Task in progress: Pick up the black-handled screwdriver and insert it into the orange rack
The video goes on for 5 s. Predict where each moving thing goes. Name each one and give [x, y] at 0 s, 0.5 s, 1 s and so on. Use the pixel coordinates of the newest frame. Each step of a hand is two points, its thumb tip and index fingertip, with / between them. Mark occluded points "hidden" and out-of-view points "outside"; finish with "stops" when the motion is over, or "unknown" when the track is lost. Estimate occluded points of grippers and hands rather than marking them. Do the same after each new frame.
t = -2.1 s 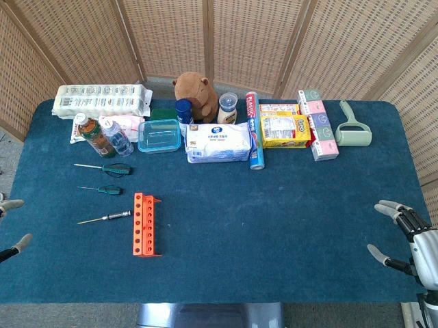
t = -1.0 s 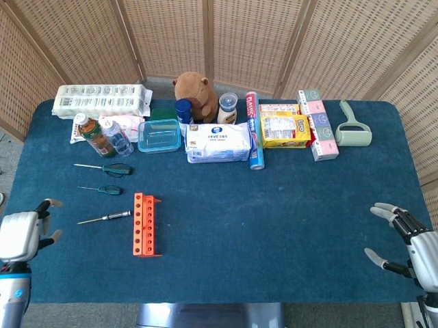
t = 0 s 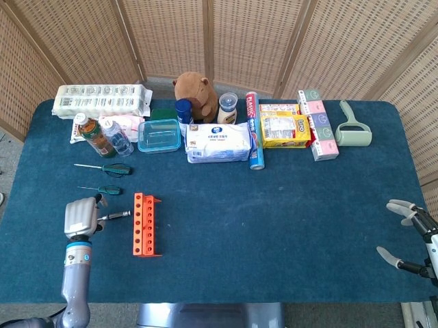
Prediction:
black-handled screwdriver: [108, 217] [108, 217] [108, 217] [108, 217] [108, 217] [108, 214] [106, 210] [97, 208] [91, 207] [101, 206] [116, 204]
left robot hand: [105, 221]/[107, 206] [115, 221]/[117, 208] [120, 220]/[122, 207] [122, 219]/[124, 208] [125, 216]/[126, 209] [123, 215]/[125, 209] [117, 213]/[119, 207] [97, 211]/[101, 205] [81, 211]/[88, 204] [87, 212]/[95, 203] [101, 209]/[110, 201]
right robot hand: [377, 247]/[386, 206] [379, 247]/[388, 205] [381, 247]/[390, 205] [384, 247]/[395, 203] [386, 246]/[398, 203] [387, 246]/[399, 202] [386, 245]/[398, 202] [382, 245]/[393, 203] [379, 245]/[389, 203] stops

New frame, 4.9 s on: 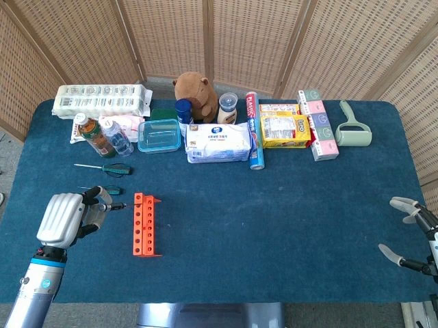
black-handled screwdriver: [118, 206] [110, 196] [114, 193] [114, 197] [117, 197] [118, 197] [120, 197] [124, 194] [131, 191] [134, 192] [136, 193]
left robot hand: [102, 211]/[111, 203] [97, 201]/[105, 193] [101, 197]/[109, 189] [101, 201]/[109, 194] [103, 202]/[111, 194] [104, 201]/[112, 194] [106, 200]/[114, 193] [111, 195]/[118, 189] [119, 191]/[126, 184] [123, 191]/[129, 184] [125, 192]/[131, 185]

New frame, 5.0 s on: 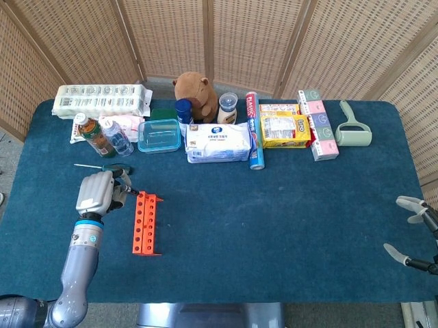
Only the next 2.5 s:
left robot hand: [125, 192]/[131, 185] [125, 191]/[131, 185] [126, 191]/[132, 184] [127, 193]/[133, 178] [124, 197]/[123, 162] [101, 202]/[101, 152]

